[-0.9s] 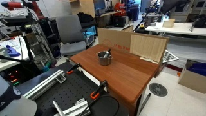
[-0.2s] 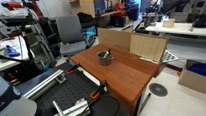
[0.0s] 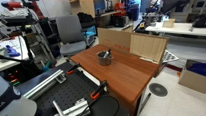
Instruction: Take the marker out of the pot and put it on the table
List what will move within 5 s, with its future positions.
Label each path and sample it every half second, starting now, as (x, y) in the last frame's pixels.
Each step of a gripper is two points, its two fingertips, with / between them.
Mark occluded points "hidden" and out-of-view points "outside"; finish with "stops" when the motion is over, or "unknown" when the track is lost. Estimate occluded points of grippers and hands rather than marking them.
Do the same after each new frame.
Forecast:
black and white marker: (106, 55) (106, 55) (106, 55) (106, 55) (106, 55) (106, 55) (106, 55) (106, 55) (106, 55) (108, 55) (109, 52)
gripper: outside outside (97, 11)/(86, 12) (102, 26)/(90, 26) (105, 35)/(94, 34) (108, 43)/(97, 42) (111, 48)/(100, 47) (112, 51)/(102, 50) (113, 53)/(106, 52) (111, 52)/(109, 52) (112, 50)/(110, 50)

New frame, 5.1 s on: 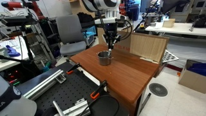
black and white marker: (109, 52) (111, 45) (114, 45) (118, 53) (122, 60) (125, 67) (127, 70) stops
gripper: (112, 49)/(110, 49) (115, 39)/(113, 39) (120, 39)/(117, 39) (124, 48)/(121, 46) (128, 55)/(126, 54) (132, 64)/(130, 63) (135, 68)/(132, 67) (140, 67)/(130, 63) (143, 64)/(131, 59) (146, 51)/(133, 47) (140, 44)/(126, 41)

